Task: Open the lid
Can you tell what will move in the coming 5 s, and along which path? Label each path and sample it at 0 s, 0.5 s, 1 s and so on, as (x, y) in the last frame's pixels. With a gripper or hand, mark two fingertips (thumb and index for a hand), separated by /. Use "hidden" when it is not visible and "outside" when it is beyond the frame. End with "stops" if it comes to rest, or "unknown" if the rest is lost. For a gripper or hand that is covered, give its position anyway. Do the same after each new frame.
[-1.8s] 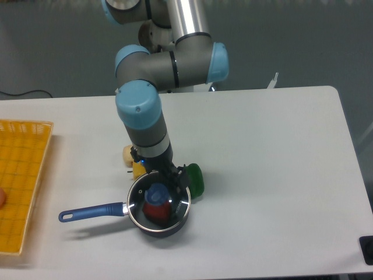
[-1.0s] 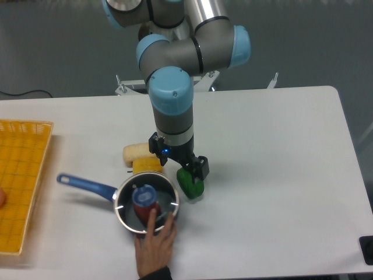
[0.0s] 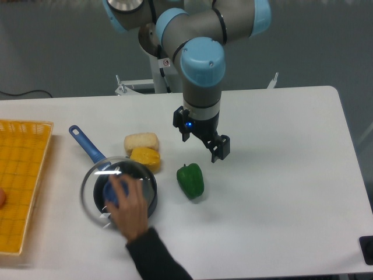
red bell pepper: (125, 197) (125, 197) (124, 194) (191, 156) (219, 156) (241, 162) (248, 163) (248, 163) (242, 160) (231, 155) (231, 155)
yellow bell pepper: (145, 159) (145, 159) (145, 159) (145, 159) (144, 158) (144, 157) (182, 165) (240, 178) (267, 184) (246, 182) (256, 190)
beige bread roll: (141, 143) (141, 143) (141, 143) (141, 143) (141, 142) (141, 142) (186, 155) (255, 174) (286, 179) (260, 166) (262, 171)
hand on the right: (107, 204)/(112, 176) outside (112, 197)/(121, 178) (177, 164)/(194, 149) (171, 162)/(178, 142) (155, 165)/(150, 137) (183, 175)/(186, 151) (234, 187)/(254, 173) (259, 194)/(285, 181) (246, 196)/(261, 172) (226, 214)/(239, 191)
gripper: (215, 158)/(189, 138) (226, 144)/(203, 122) (233, 138)/(209, 116) stops

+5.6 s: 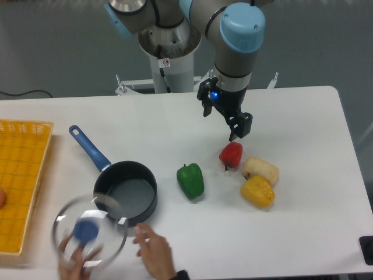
glass lid with blue knob: (90, 232) (119, 194) (125, 189) (125, 177) (124, 172) stops
dark saucepan with blue handle: (119, 186) (119, 186) (119, 185) (118, 174) (118, 171) stops
hand on the left: (82, 246)/(70, 235) (108, 208)/(89, 195) (111, 201)/(91, 192) (106, 196)/(92, 188) outside outside outside outside outside outside outside
hand on the right: (134, 241)/(139, 225) (139, 212)/(147, 210) (140, 208)/(151, 205) (135, 207)/(145, 200) (111, 268)/(118, 261) outside outside outside outside outside outside
gripper: (232, 138)/(208, 116) (232, 138)/(208, 116) (232, 138)/(208, 116) (232, 138)/(208, 116) (231, 138)/(207, 116) (218, 144)/(195, 121) (208, 151)/(186, 127) (208, 151)/(186, 127) (185, 156)/(163, 133) (151, 162)/(130, 140) (142, 160)/(115, 144)

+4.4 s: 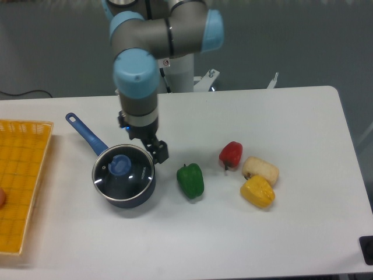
glass lid with blue knob: (124, 172) (124, 172) (124, 172) (124, 172) (124, 172) (124, 172) (121, 171) (121, 171) (128, 174) (146, 186) (161, 203)
gripper: (155, 160)/(132, 138) (142, 162)/(117, 144) (138, 164)/(109, 153) (135, 173)/(106, 161) (132, 175)/(105, 161) (129, 173)/(107, 161) (127, 171)/(109, 161) (126, 170)/(111, 162) (135, 173)/(119, 164) (153, 185)/(137, 175) (171, 201)/(153, 195)

